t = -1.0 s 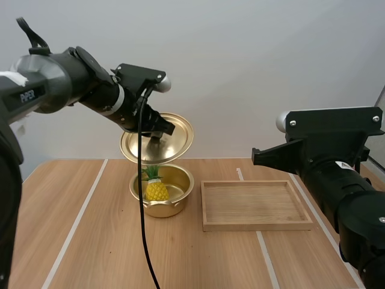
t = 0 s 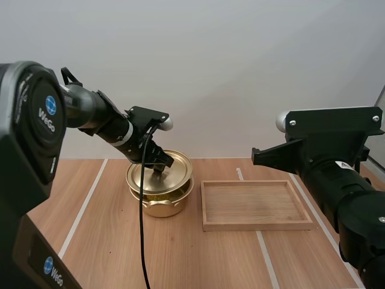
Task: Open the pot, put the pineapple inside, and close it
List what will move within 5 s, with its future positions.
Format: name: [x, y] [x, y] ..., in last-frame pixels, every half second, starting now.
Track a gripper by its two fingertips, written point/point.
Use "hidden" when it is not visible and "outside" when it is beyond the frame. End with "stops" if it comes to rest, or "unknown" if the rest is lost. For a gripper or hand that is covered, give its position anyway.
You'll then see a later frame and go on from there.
gold pot lid with black knob: [159, 173] [160, 176] [161, 179] stops
left gripper: [154, 167]/[162, 169] [153, 170]/[165, 174] [153, 173]/[167, 178] [152, 169]/[169, 176] [150, 138]/[167, 146] [134, 99]/[157, 108] [94, 78]/[133, 85] [46, 102]/[108, 107] [35, 139]/[106, 145] [49, 171]/[117, 180] [64, 181]/[122, 189]
right gripper: [285, 153]/[334, 151] [285, 153]/[334, 151] [285, 153]/[334, 151] [285, 153]/[334, 151] [285, 153]/[334, 151] [285, 153]/[334, 151] [285, 153]/[334, 151] [286, 149]/[335, 151] [286, 147]/[336, 151] [286, 148]/[336, 151] [277, 180]/[324, 171]

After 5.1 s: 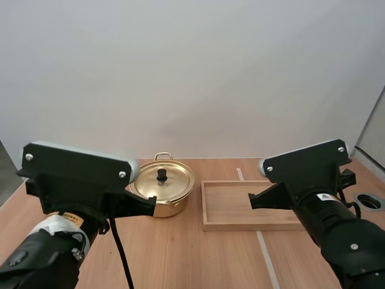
left gripper: [68, 183]/[123, 191] [75, 210]/[126, 219] [77, 215]/[126, 224] [77, 215]/[126, 224] [77, 215]/[126, 224] [77, 215]/[126, 224] [77, 215]/[126, 224] [77, 215]/[126, 224] [72, 218]/[122, 218] stops
right gripper: [275, 187]/[322, 176] [271, 205]/[317, 193] [269, 214]/[314, 205] [268, 220]/[312, 213] [276, 217]/[322, 222] [275, 217]/[321, 223] [272, 218]/[318, 222] [269, 219]/[315, 222] stops

